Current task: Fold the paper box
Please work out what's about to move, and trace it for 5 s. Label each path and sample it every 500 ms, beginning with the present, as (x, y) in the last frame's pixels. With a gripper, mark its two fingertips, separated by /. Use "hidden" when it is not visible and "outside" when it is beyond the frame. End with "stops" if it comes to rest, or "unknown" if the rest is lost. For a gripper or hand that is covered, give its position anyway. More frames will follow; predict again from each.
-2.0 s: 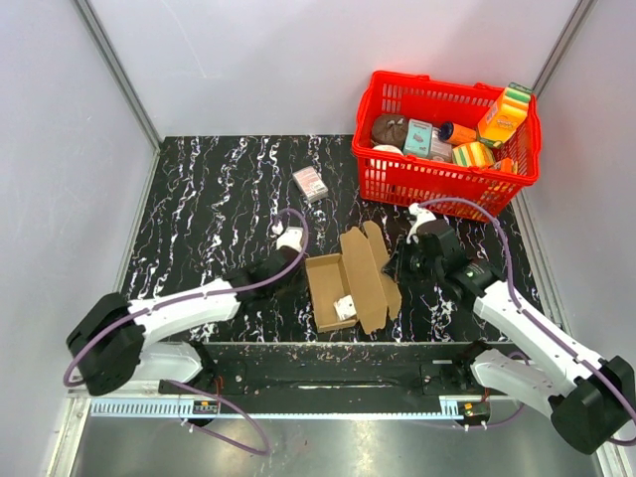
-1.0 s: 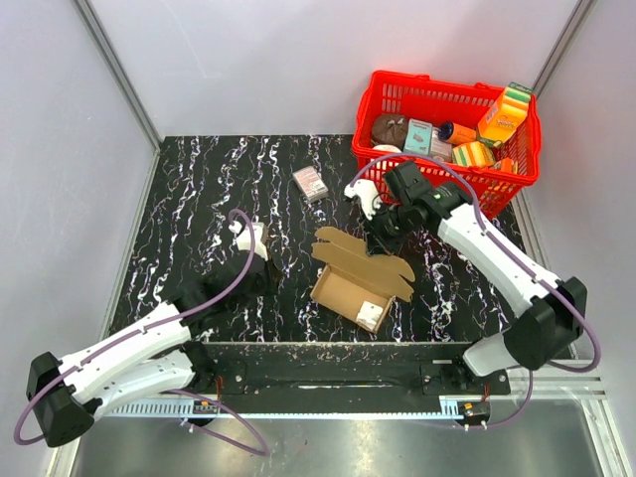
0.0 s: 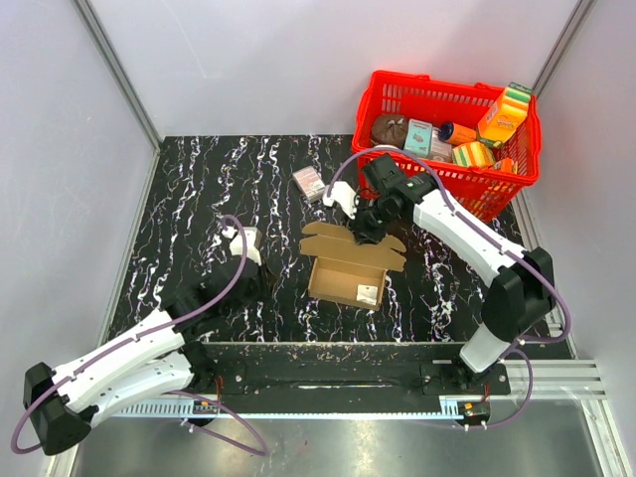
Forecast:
left gripper: (271, 294)/(276, 277) (271, 294)/(277, 277) (273, 292)/(280, 274) (287, 257)/(295, 238) (297, 238)/(318, 222) (298, 237)/(316, 227) (301, 238)/(318, 225) (306, 237)/(322, 222) (309, 236)/(322, 223) (312, 238)/(325, 229) (314, 241)/(325, 239)
right gripper: (357, 241)/(366, 242) (355, 231)/(372, 238) (357, 208)/(374, 226) (386, 240)/(396, 258) (396, 242)/(403, 258) (394, 242)/(403, 256) (392, 241)/(402, 253) (391, 242)/(402, 250) stops

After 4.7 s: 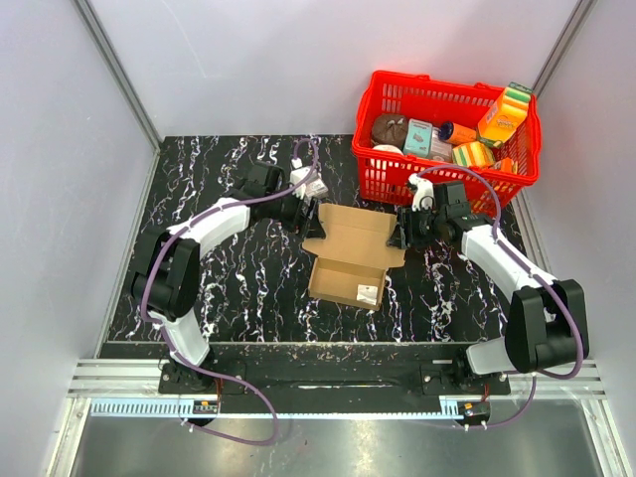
brown cardboard box: (352, 255) (353, 257) (353, 259) (353, 260) (353, 262) (351, 265) (352, 266) (350, 271) (349, 275) (348, 279) (345, 286)
left gripper: (314, 238)/(326, 236) (314, 243)/(325, 242) (312, 240)/(322, 238) (313, 241)/(323, 239) (311, 246)/(322, 243) (309, 251)/(320, 247) (309, 258)/(317, 254) (308, 268)/(314, 263) (308, 275)/(313, 269) (309, 281)/(315, 272) (307, 294)/(312, 282)
right gripper: (387, 243)/(401, 248) (391, 246)/(402, 250) (394, 246)/(405, 250) (394, 246)/(405, 252) (393, 249)/(404, 256) (392, 252)/(402, 261) (391, 252)/(399, 262) (389, 257)/(395, 268) (386, 260)/(391, 273) (385, 267)/(389, 282) (380, 278)/(384, 291)

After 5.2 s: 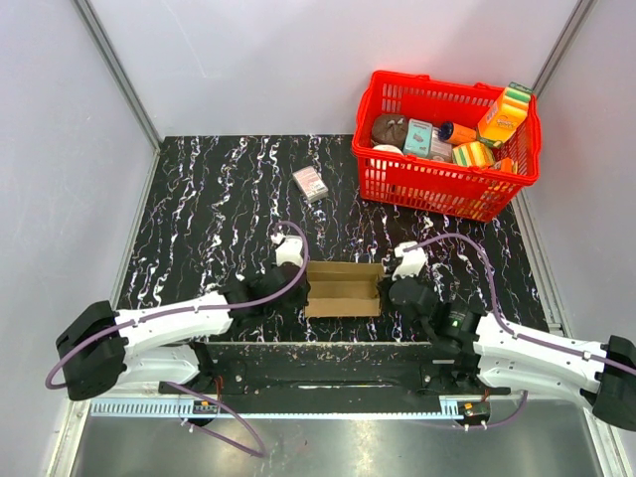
brown cardboard box: (344, 289) (340, 295) (340, 301) (341, 302) (342, 303) (340, 303) (338, 301) (328, 310) (325, 324) (317, 332) (315, 331)
small white packet: hidden hidden (356, 307) (356, 307) (356, 308) (357, 309) hidden (352, 323) (346, 323) (339, 330) (338, 331)
left gripper: (305, 301)/(310, 287) (302, 309)/(308, 292) (304, 317)/(315, 297) (305, 320)/(316, 301) (304, 326)/(315, 308) (302, 332)/(321, 316) (300, 341)/(326, 325) (321, 324)/(309, 306) (313, 320)/(301, 302) (278, 326)/(303, 304) (274, 322)/(297, 295)
right gripper: (378, 284)/(382, 296) (376, 293)/(379, 304) (377, 299)/(378, 310) (377, 300)/(378, 311) (377, 301)/(378, 313) (378, 303)/(379, 315) (377, 305)/(376, 318) (374, 311)/(374, 323) (365, 318)/(368, 329) (356, 331)/(358, 341) (352, 337)/(356, 349)

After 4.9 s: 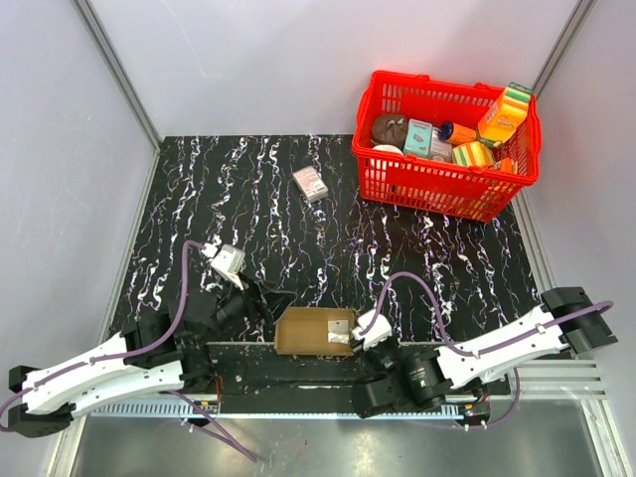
brown cardboard box: (315, 331) (315, 331) (315, 331) (315, 331) (315, 330) (314, 329) (331, 289) (341, 268) (339, 272) stops
small white packet: (338, 331) (338, 331) (338, 331) (338, 331) (337, 329) (336, 323) (353, 289) (363, 284) stops
left gripper: (273, 322)/(296, 295) (277, 322)/(298, 296) (274, 321)/(295, 293) (274, 321)/(295, 295) (274, 320)/(294, 293) (273, 318)/(293, 289) (265, 293)/(275, 264) (266, 273)/(276, 242) (285, 283)/(302, 256) (292, 280)/(305, 259) (298, 276)/(309, 260)
right gripper: (352, 338)/(355, 348) (354, 333)/(363, 360) (352, 337)/(359, 365) (345, 324)/(350, 349) (346, 320)/(349, 340) (352, 315)/(354, 333) (371, 286)/(369, 298) (375, 262)/(373, 273) (370, 258)/(370, 269) stops

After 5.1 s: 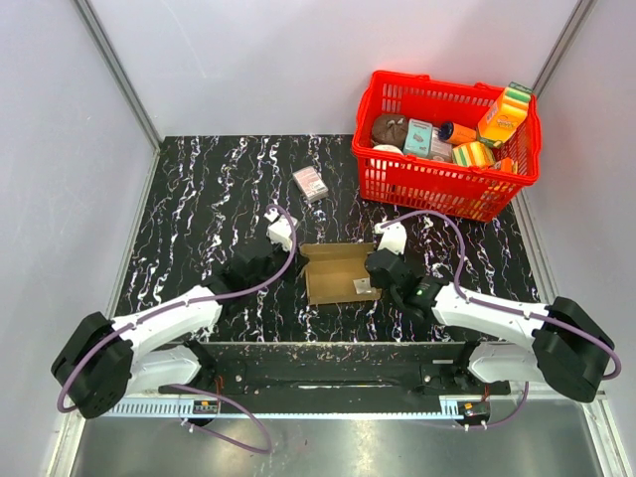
brown cardboard box: (341, 273) (346, 270) (350, 269) (348, 269) (343, 270) (337, 277) (333, 281) (333, 288) stops
left gripper: (298, 274)/(309, 259) (306, 270)/(314, 256) (315, 270)/(321, 257) (316, 274)/(319, 261) (314, 272)/(319, 260) (305, 284)/(309, 267) (303, 289)/(309, 267) (308, 298)/(318, 275) (305, 310)/(317, 291) (307, 310)/(319, 292) (315, 298)/(315, 283)
right gripper: (371, 256)/(371, 267) (374, 254)/(373, 265) (377, 253)/(374, 264) (376, 255)/(373, 265) (371, 261)/(368, 271) (367, 267)/(365, 277) (362, 273)/(360, 283) (364, 280)/(362, 289) stops

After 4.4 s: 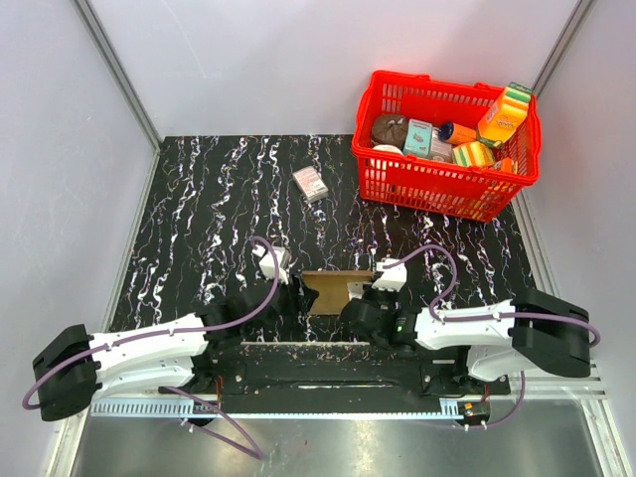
left gripper: (306, 312)/(319, 293) (314, 300)/(315, 284) (321, 288)/(312, 274) (314, 275)/(331, 250) (319, 285)/(338, 264) (318, 291)/(337, 273) (318, 293)/(337, 275) (321, 307)/(339, 291) (323, 313)/(340, 298) (319, 313)/(337, 294) (296, 311)/(311, 293)
right gripper: (366, 284)/(364, 293) (366, 284)/(364, 293) (366, 283)/(364, 292) (365, 283)/(363, 292) (365, 280)/(362, 291) (362, 277)/(358, 294) (365, 285)/(360, 312) (368, 283)/(371, 311) (365, 279)/(369, 304) (362, 279)/(364, 301) (367, 274)/(368, 295)

